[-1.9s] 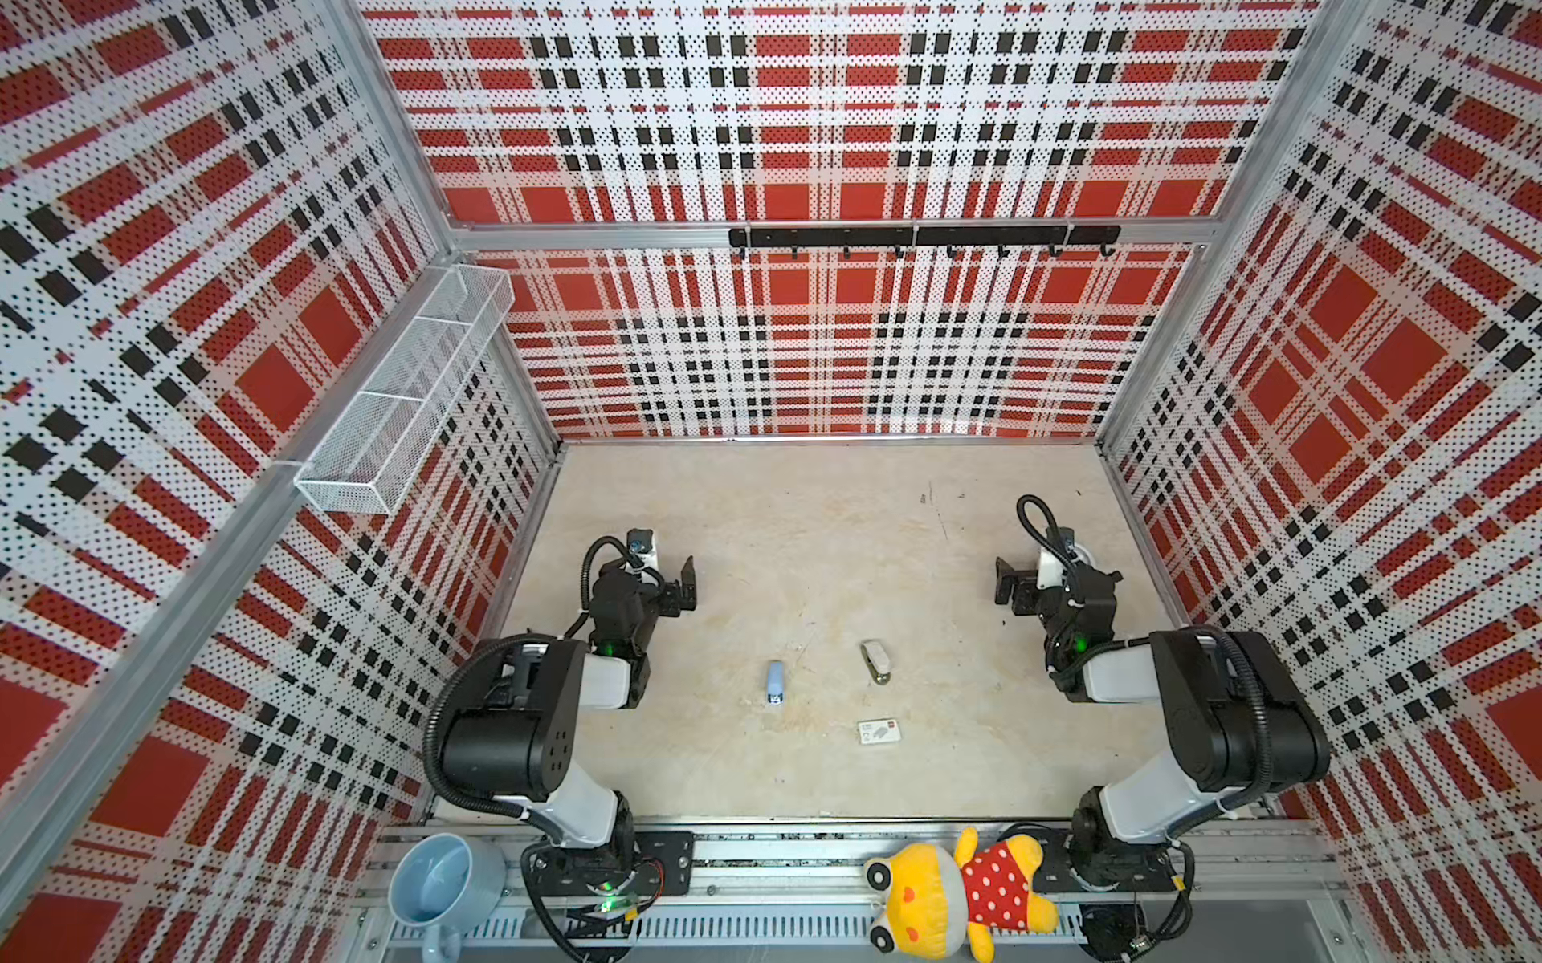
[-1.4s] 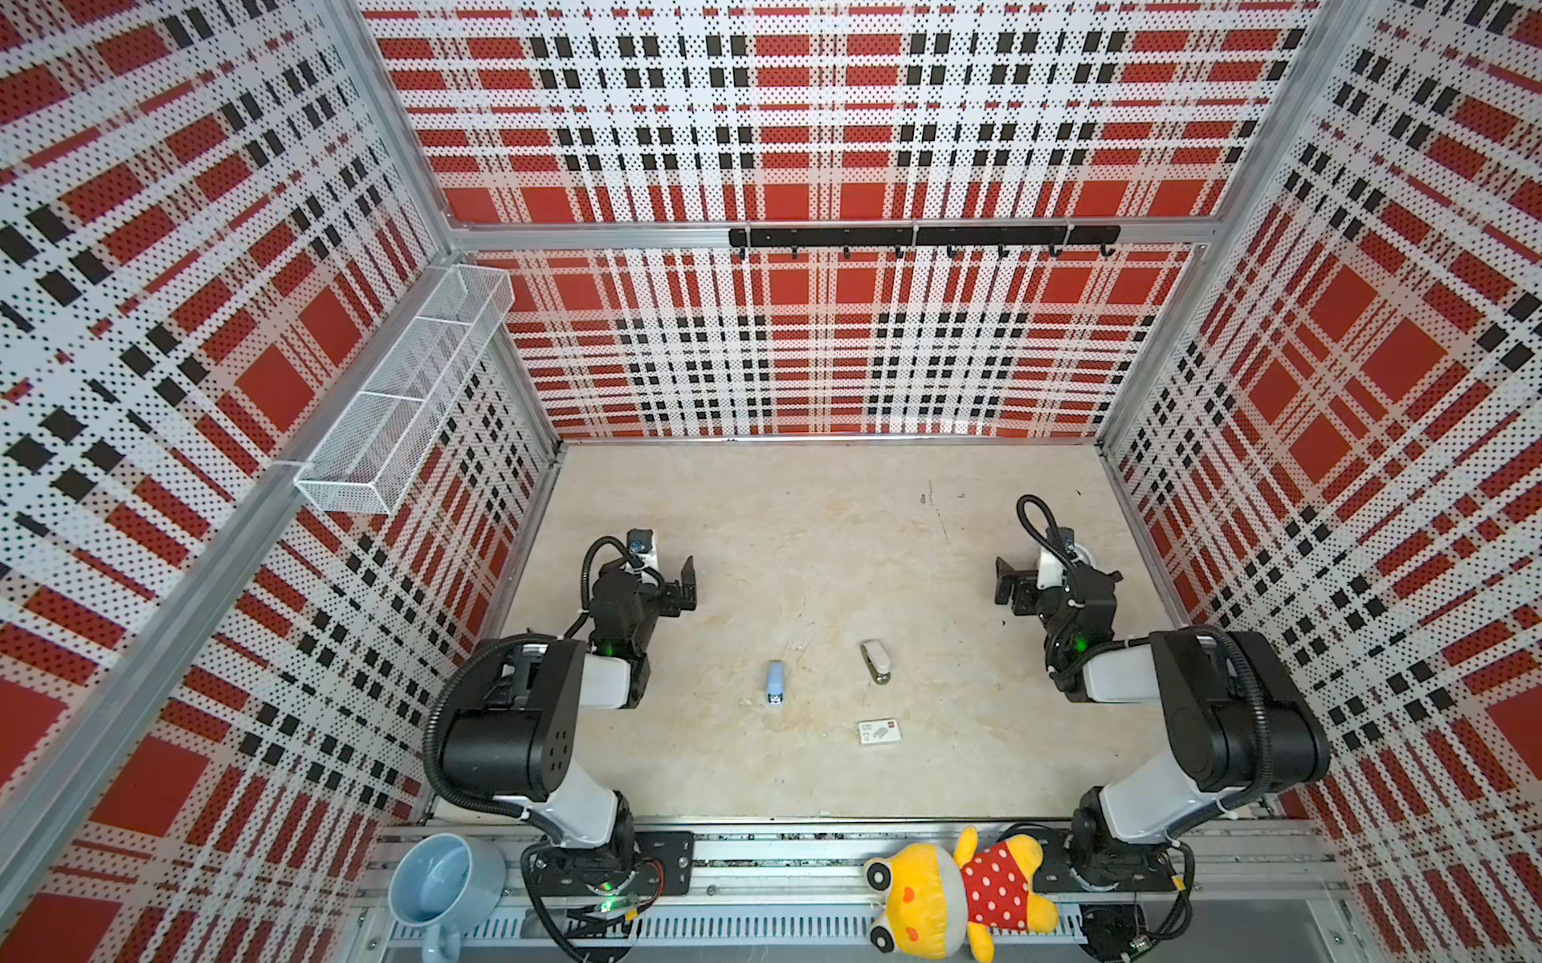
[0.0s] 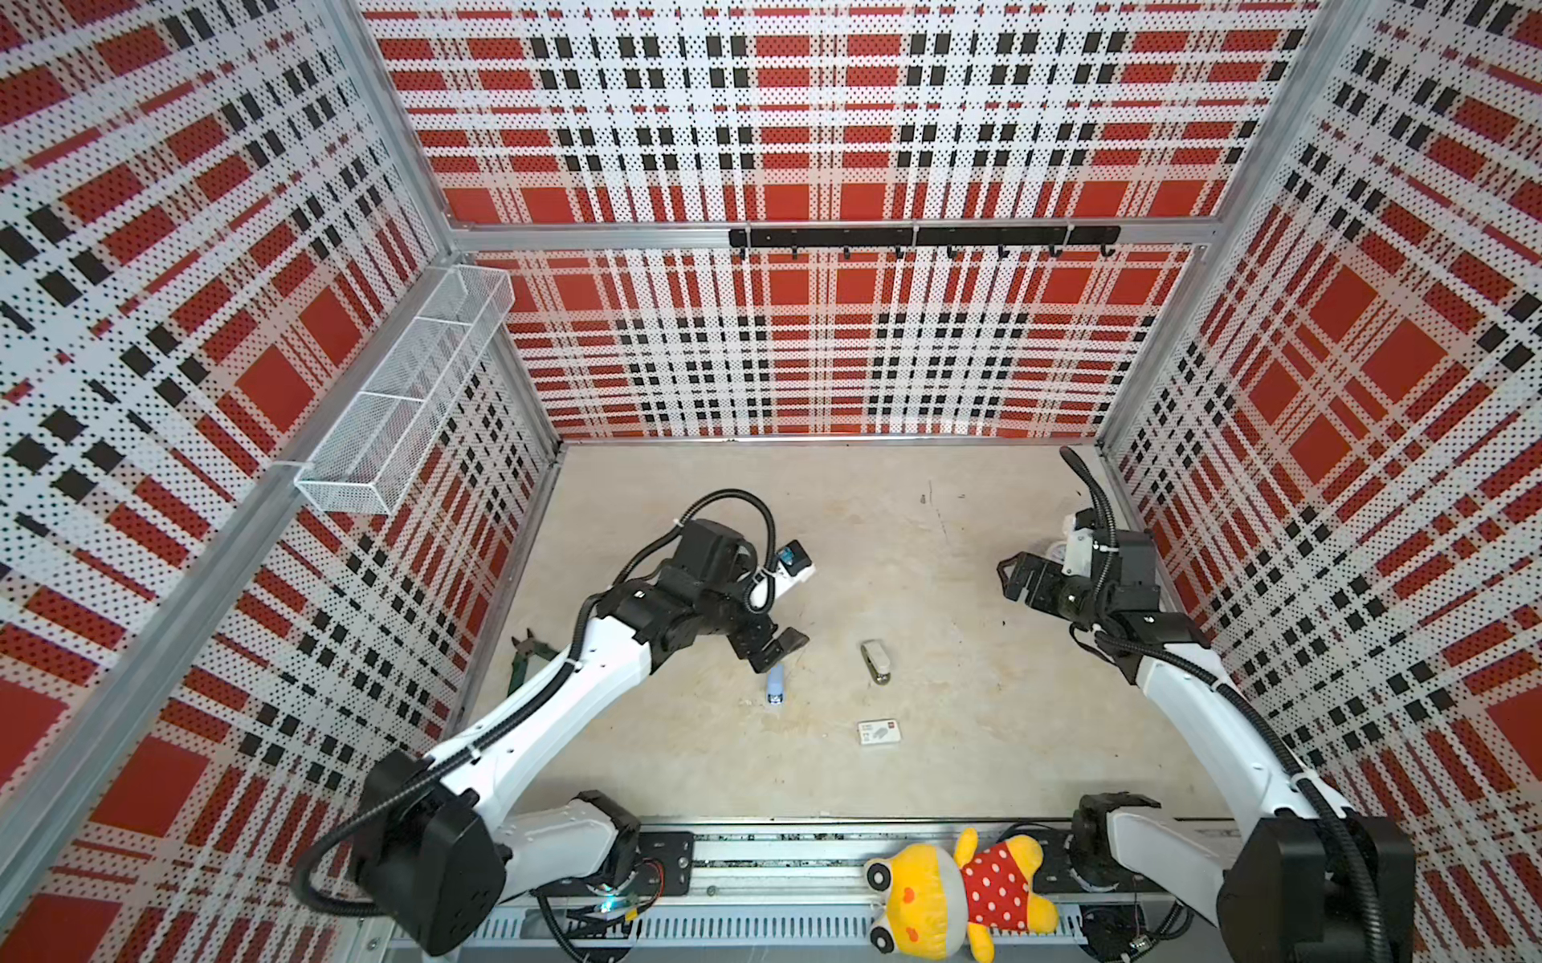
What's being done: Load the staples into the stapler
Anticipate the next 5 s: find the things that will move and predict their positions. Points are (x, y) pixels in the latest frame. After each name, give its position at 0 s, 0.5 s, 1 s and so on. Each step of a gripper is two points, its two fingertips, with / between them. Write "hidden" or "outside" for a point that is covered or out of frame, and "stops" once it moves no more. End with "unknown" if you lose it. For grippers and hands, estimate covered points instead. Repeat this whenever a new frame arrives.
robot's left gripper: (777, 590)/(807, 644) (841, 671)/(853, 730) (858, 696)/(867, 742) (860, 715)/(868, 758) (862, 721)/(868, 750) (877, 725)/(881, 744) stops
robot's right gripper: (998, 568)/(1048, 585) (961, 640)/(992, 660) (952, 670)/(976, 693) (950, 668)/(973, 690) (949, 674)/(971, 694) (943, 682)/(961, 701) (933, 692)/(950, 711) (915, 710)/(931, 724) (909, 706)/(923, 720) stops

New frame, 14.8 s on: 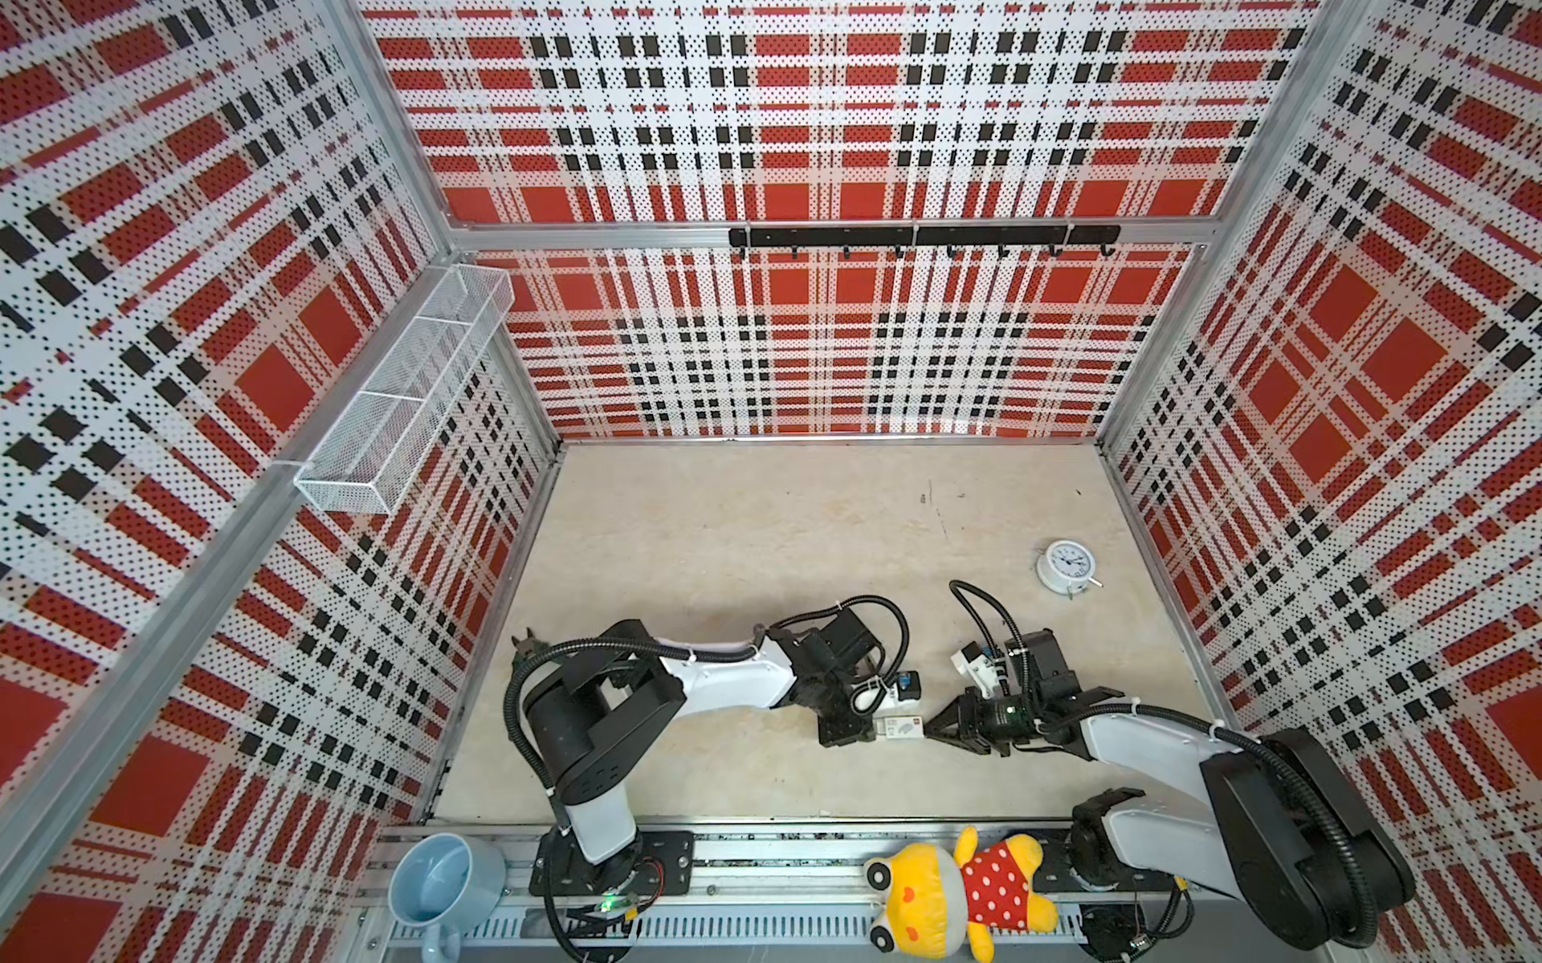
white staple box sleeve: (901, 727) (901, 727) (901, 727) (901, 727) (901, 727) (901, 727) (901, 727) (901, 727) (911, 727) (926, 730) (932, 732)
robot's right gripper: (925, 731)/(928, 733) (920, 729)/(923, 731) (919, 729)/(921, 731) (919, 729)/(919, 729) (929, 726)/(929, 727) (926, 728)/(932, 731) (921, 728)/(926, 731) (921, 729)/(922, 729) (929, 725)/(929, 725) (948, 733)/(950, 734) (950, 702)/(961, 708)

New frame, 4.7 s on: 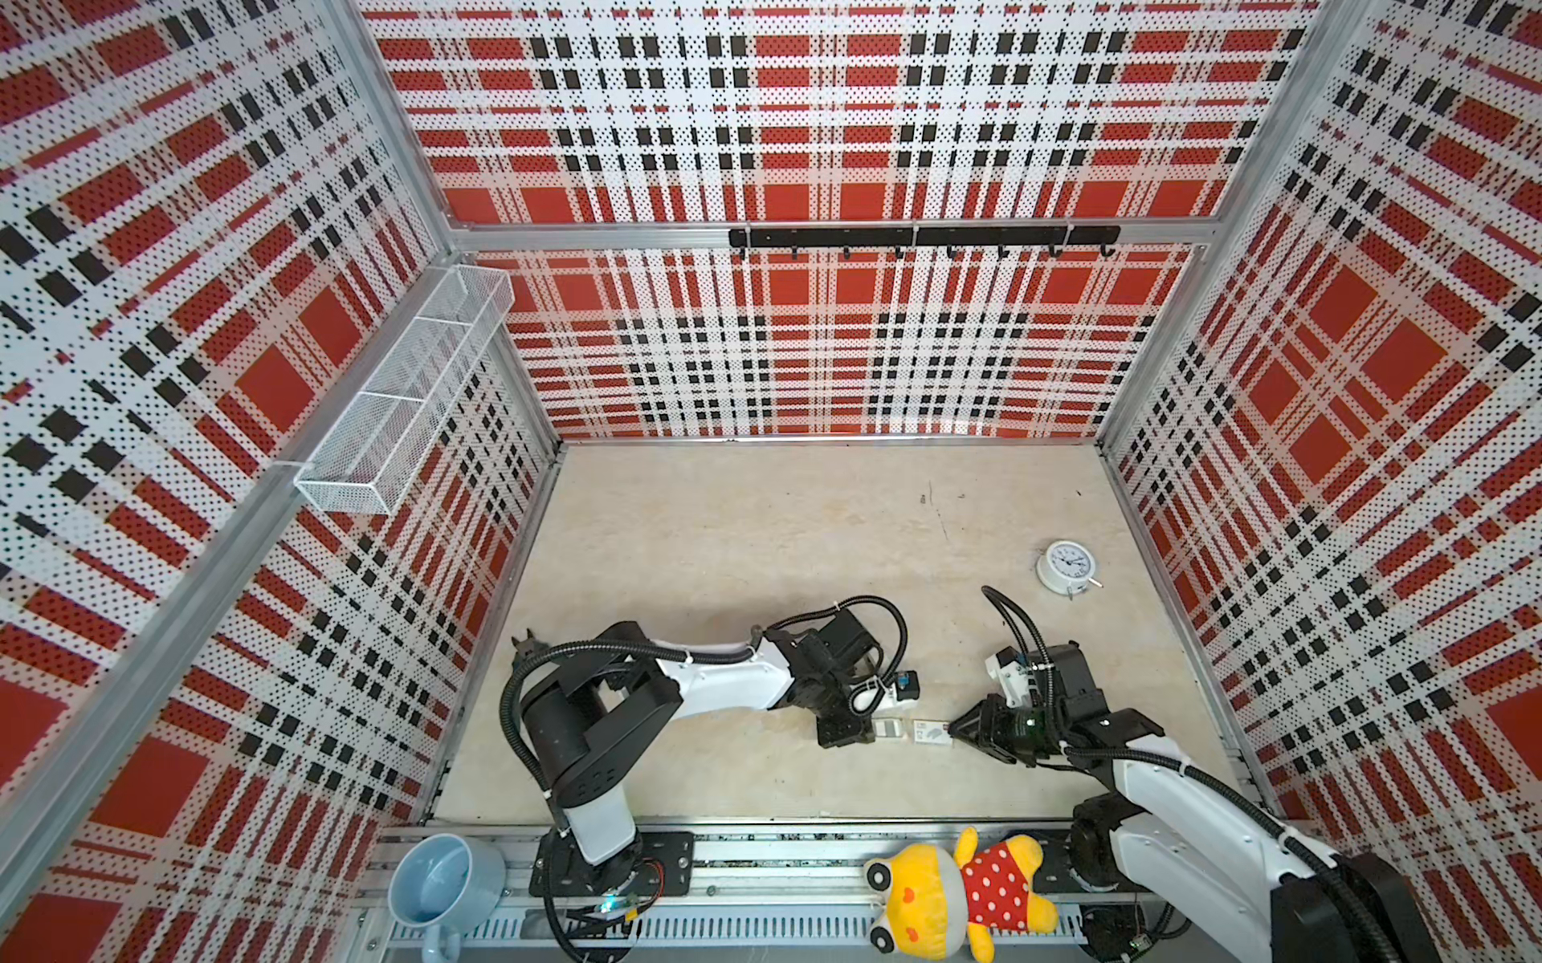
small beige stapler: (875, 660) (875, 660) (875, 660) (875, 660) (875, 660) (875, 660) (876, 659) (886, 653) (909, 642) (915, 636) (918, 631)
robot's left gripper: (868, 720)/(870, 740) (877, 691)/(882, 730) (884, 608)/(879, 649) (884, 630)/(868, 665) (893, 644)/(876, 673) (889, 652)/(880, 668) (884, 661)/(879, 673) (895, 649)/(891, 661) (911, 643)/(909, 655) (921, 637)/(920, 650) (927, 630)/(927, 643)
robot's right gripper: (950, 727)/(959, 732) (952, 688)/(963, 693) (965, 658)/(978, 665) (966, 669)/(978, 678) (980, 660)/(991, 669) (979, 665)/(988, 673) (974, 667)/(983, 675) (959, 662)/(967, 669) (932, 642)/(938, 648) stops

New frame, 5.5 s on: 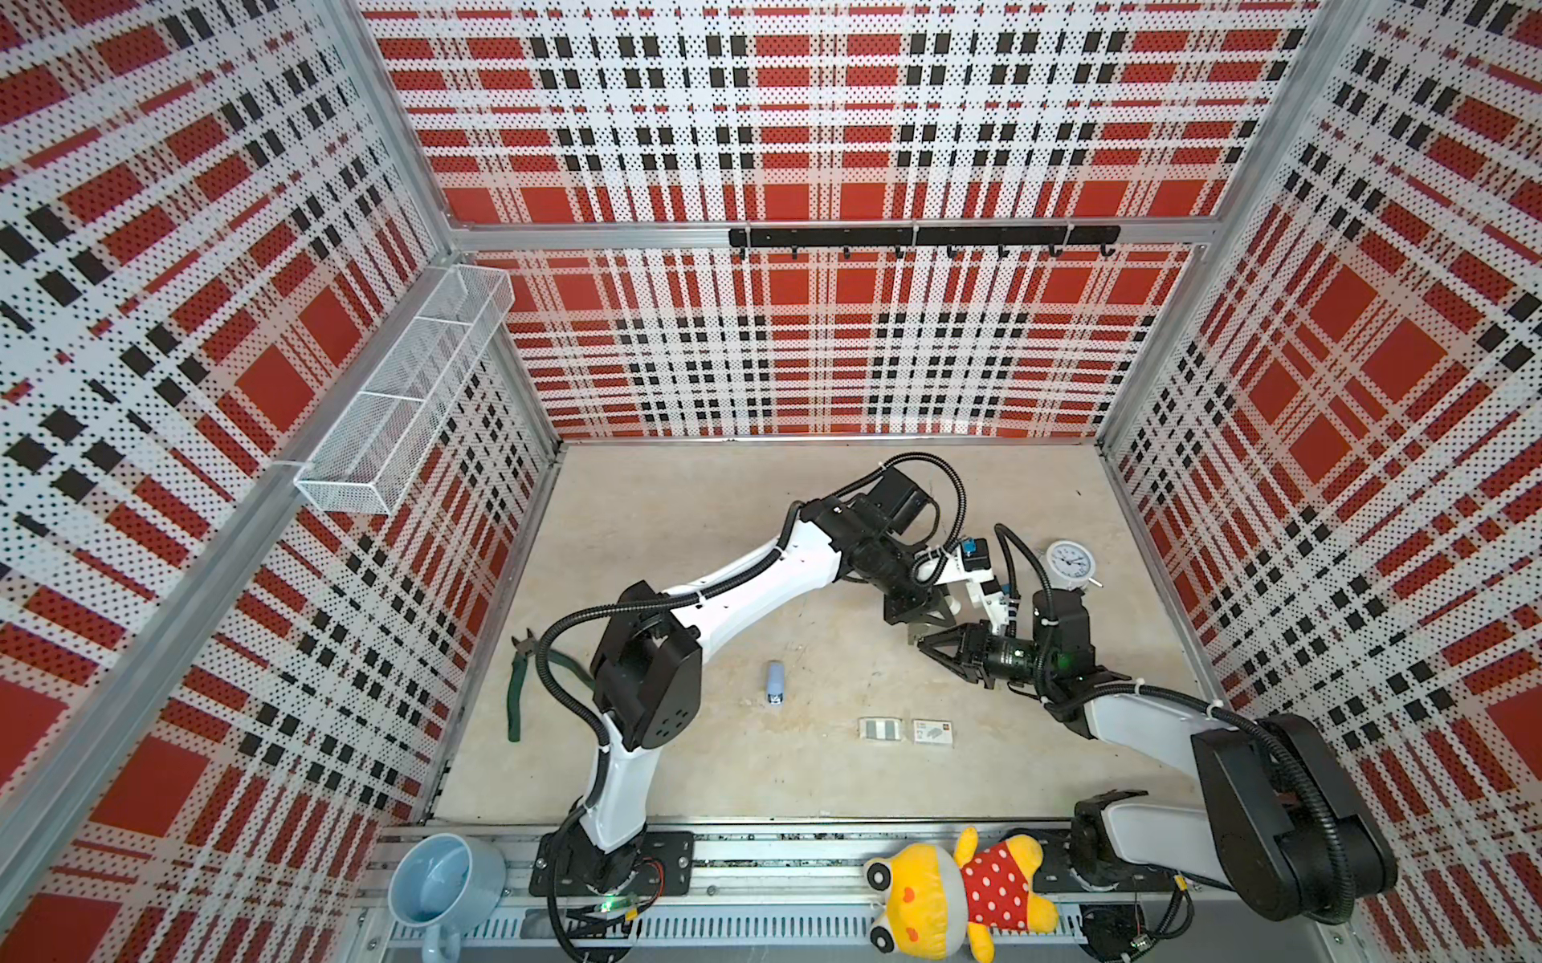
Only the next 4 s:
robot's left gripper: (953, 611)/(953, 624) (934, 597)/(936, 609) (940, 589)/(940, 596) (944, 589)/(943, 594) (947, 587)/(946, 592) (950, 588)/(949, 592) (948, 583)/(946, 593) (887, 544)/(892, 560) (802, 539)/(811, 570)
robot's right gripper: (919, 644)/(921, 647) (936, 652)/(943, 657) (935, 609)/(944, 610) (916, 608)/(924, 607) (911, 605)/(916, 604) (910, 606)/(914, 605) (910, 604)/(913, 603) (917, 605)/(924, 606) (924, 615)/(936, 617)

